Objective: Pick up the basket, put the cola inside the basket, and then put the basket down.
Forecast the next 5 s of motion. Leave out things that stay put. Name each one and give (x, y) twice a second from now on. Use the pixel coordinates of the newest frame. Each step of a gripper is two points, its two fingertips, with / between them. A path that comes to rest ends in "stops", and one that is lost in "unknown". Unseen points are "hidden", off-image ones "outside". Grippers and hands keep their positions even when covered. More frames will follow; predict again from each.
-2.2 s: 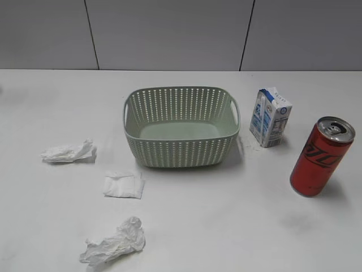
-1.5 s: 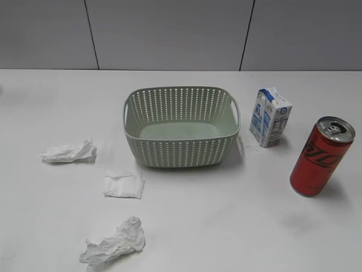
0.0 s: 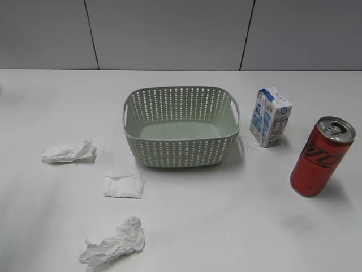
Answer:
green perforated basket: (182, 127) (182, 127) (182, 127) (182, 127) (182, 127) (183, 129) (178, 117) (163, 107) (155, 125) (156, 122) (158, 119)
robot's left gripper: outside outside/(10, 40) (71, 64)/(102, 63) (108, 99)/(137, 100) (117, 125)/(144, 126) (128, 133)/(135, 133) (134, 126)/(134, 126) (108, 115)/(108, 115) (101, 129)/(101, 129) (104, 125)/(104, 125) (105, 125)/(105, 125)
robot's right gripper: outside outside outside outside outside outside outside outside outside (335, 119)/outside (318, 124)/(355, 123)

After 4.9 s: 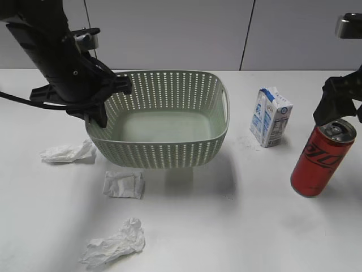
green perforated basket: (158, 119) (158, 119) (158, 119) (156, 124) (154, 131) (152, 133) (150, 136) (156, 136) (162, 128) (166, 120) (167, 127)
red cola can: (322, 157) (321, 159) (322, 159) (317, 104) (276, 35) (175, 112) (176, 123) (181, 117) (184, 107) (186, 100) (184, 109)
robot's left gripper: (104, 125)/(105, 125) (105, 125)/(105, 125) (105, 124)/(105, 124) (104, 125)/(104, 125) (101, 130)/(101, 130) (100, 131)/(101, 131) (99, 132)/(99, 132) (106, 135)/(106, 135) (109, 135)/(109, 135) (118, 122)/(118, 122) (114, 134)/(129, 132)
robot's right gripper: (320, 123)/(357, 121) (306, 142)/(342, 142) (309, 150)/(337, 150) (326, 91)/(355, 89) outside (161, 106)/(183, 92) (161, 120)/(188, 101) (213, 34)/(246, 26) outside outside outside

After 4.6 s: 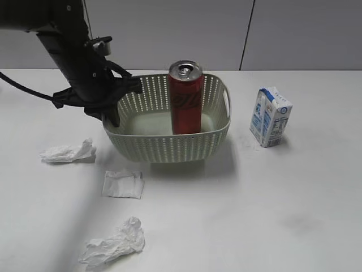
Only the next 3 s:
green perforated basket: (167, 118) (166, 130) (166, 134) stops
red cola can: (186, 99) (184, 112) (183, 116) stops
robot's left gripper: (119, 126)/(119, 126) (109, 134)/(135, 131) (82, 95)/(118, 91) outside/(8, 30) outside outside outside

